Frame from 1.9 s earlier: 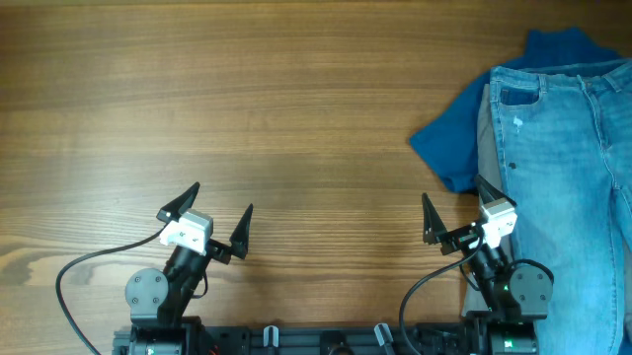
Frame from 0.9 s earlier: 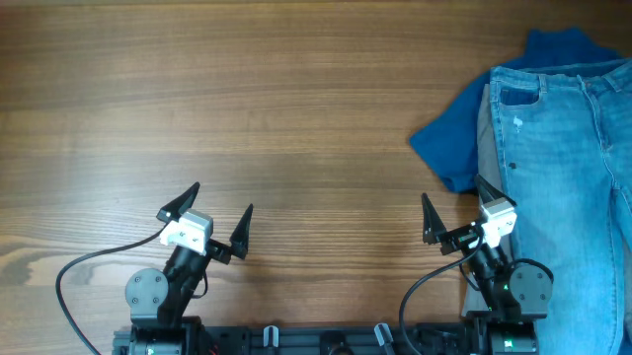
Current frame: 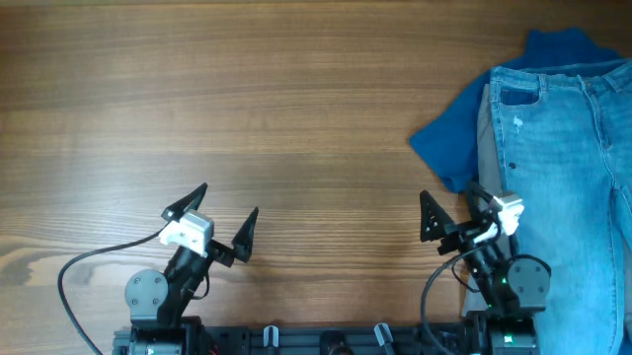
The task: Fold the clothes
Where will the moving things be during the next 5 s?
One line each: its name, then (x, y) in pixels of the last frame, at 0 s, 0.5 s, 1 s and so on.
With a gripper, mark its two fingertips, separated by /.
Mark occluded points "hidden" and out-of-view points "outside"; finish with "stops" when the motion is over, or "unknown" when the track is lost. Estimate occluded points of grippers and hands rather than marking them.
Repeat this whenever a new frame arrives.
light blue jeans: (568, 197) (568, 197) (568, 197) (544, 200) (424, 212) (371, 209) (365, 207) (322, 208) (267, 210) (212, 212) (220, 206)
robot's left gripper: (207, 186)/(254, 208) (186, 172)/(236, 179) (204, 142)/(248, 138) (208, 130)/(250, 125) (95, 113)/(152, 104) (152, 115)/(200, 108) (242, 131)/(243, 131) (77, 181)/(78, 180) (228, 153)/(230, 153) (135, 138)/(145, 127) (113, 133)/(138, 116)
robot's right gripper: (424, 192)/(464, 182) (428, 158)/(471, 161) (489, 100)/(516, 112) (502, 120)/(503, 120) (264, 98)/(270, 94) (366, 34)/(395, 30) (417, 60)/(443, 71) (419, 71)/(446, 80) (411, 98)/(439, 107) (404, 112)/(431, 121) (395, 105)/(399, 106)

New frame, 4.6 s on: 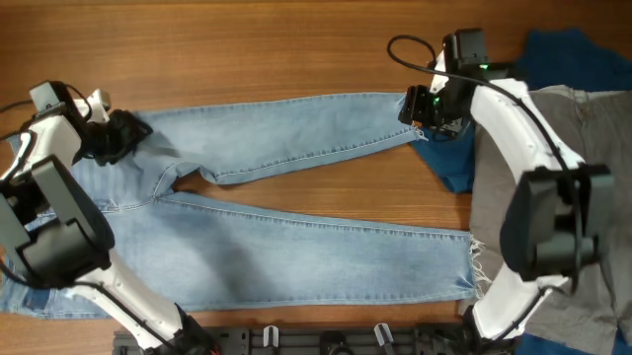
light blue jeans: (212, 212) (222, 204) (232, 197) (242, 189) (242, 189) (240, 189) (240, 189) (224, 196) (213, 188) (206, 180) (200, 179)
robot's left gripper: (137, 143)/(152, 130) (114, 135)/(139, 118) (112, 140)/(141, 120) (30, 224)/(48, 194) (22, 274)/(33, 252) (30, 268)/(33, 262) (34, 256)/(34, 255) (3, 258)/(4, 257) outside (4, 258)/(5, 256) (5, 259)/(5, 256)
robot's right gripper: (400, 117)/(427, 125) (395, 99)/(396, 99) (440, 19)/(470, 31) (446, 89)/(481, 110) (434, 146)/(469, 169) (443, 145)/(478, 168) (446, 145)/(481, 168) (435, 215)/(440, 219) (387, 210)/(388, 211) (409, 199)/(431, 211) (441, 241)/(441, 242)

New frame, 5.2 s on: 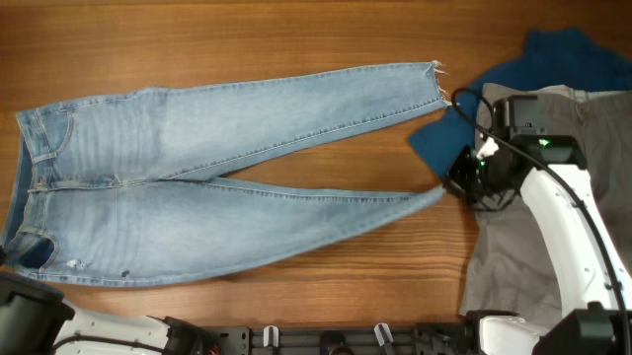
light blue jeans: (197, 178) (202, 178) (206, 177) (209, 177) (209, 177) (205, 172) (200, 166) (194, 162) (188, 162) stops
robot's left gripper: (0, 260)/(1, 258) (4, 259)/(4, 258) (5, 260)/(6, 257) (5, 259)/(7, 254) (5, 259)/(6, 254) outside outside outside outside outside outside
robot's right gripper: (445, 184)/(446, 185) (420, 156)/(438, 168) (418, 155)/(434, 155) (409, 152)/(427, 148) (425, 143)/(425, 143) (450, 84)/(450, 84) (487, 17)/(487, 17) (432, 41)/(432, 41) (405, 68)/(438, 80) (385, 72)/(391, 74) (392, 74)/(399, 78)

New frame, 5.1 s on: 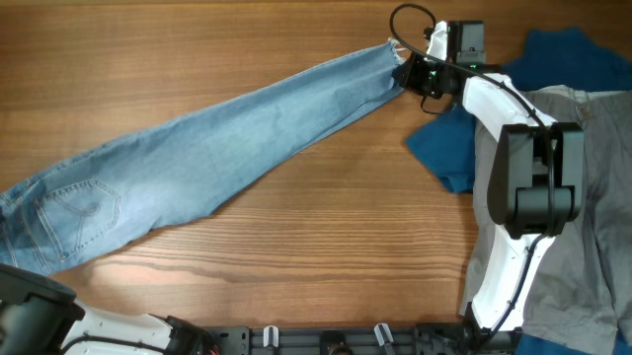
light blue jeans: (188, 162) (190, 161) (190, 161) (190, 161) (296, 116) (286, 131) (279, 133) (276, 134) (276, 134) (277, 134) (320, 106)
robot's left gripper: outside (1, 254)/(12, 231) (76, 244)/(91, 218) (76, 244)/(90, 218) (61, 189)/(69, 156) (29, 147)/(47, 114) (29, 149)/(48, 113) (48, 133)/(63, 109) (217, 111)/(220, 111) (206, 138)/(230, 130) (204, 139)/(227, 130)
robot's right gripper: (393, 73)/(395, 74) (397, 89)/(413, 97) (389, 75)/(424, 91) (391, 70)/(399, 74) outside (274, 69)/(275, 69) (192, 117)/(193, 116) (248, 123)/(280, 112) (372, 114)/(403, 116) (361, 123)/(376, 122) (419, 58)/(419, 58)

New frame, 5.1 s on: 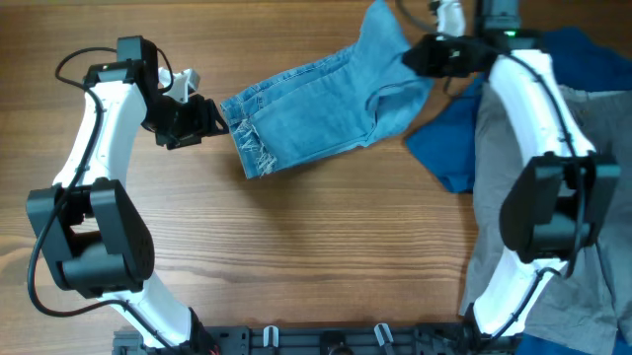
light blue jeans: (331, 99) (281, 121) (272, 134) (264, 145) (264, 144) (255, 147) (255, 147) (191, 99) (157, 66) (165, 59) (168, 59)
robot's left gripper: (203, 139)/(228, 130) (201, 148)/(209, 146) (208, 155)/(214, 153) (189, 162)/(201, 156) (249, 155)/(254, 153) (212, 157)/(237, 143) (199, 151)/(220, 145) (94, 120)/(94, 120) (135, 97)/(139, 75) (135, 55)/(139, 51) (186, 74)/(188, 73)
robot's right gripper: (397, 60)/(398, 60) (277, 129)/(278, 128) (229, 145)/(230, 144) (300, 127)/(302, 127) (307, 168)/(310, 167) (305, 150)/(319, 144) (301, 143)/(322, 135) (300, 140)/(323, 131) (299, 137)/(324, 127) (300, 141)/(327, 130) (302, 144)/(329, 135)

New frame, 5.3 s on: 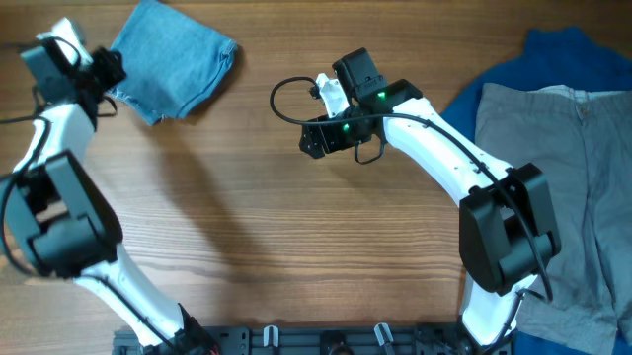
light blue jeans: (171, 61) (155, 83) (150, 93) (146, 103) stops
robot's left gripper: (118, 55)/(120, 53) (132, 116)/(132, 116) (85, 90)/(128, 67) (104, 142)/(164, 133) (106, 146)/(165, 137) (106, 147)/(165, 138) (106, 146)/(165, 137) (109, 146)/(169, 138) (157, 162)/(219, 179) (194, 185)/(243, 202) (194, 185)/(243, 202)
robot's right gripper: (302, 147)/(332, 137) (302, 148)/(333, 140) (294, 106)/(334, 86) (411, 128)/(476, 109) (406, 138)/(471, 123) (472, 181)/(527, 186) (433, 183)/(478, 181) stops

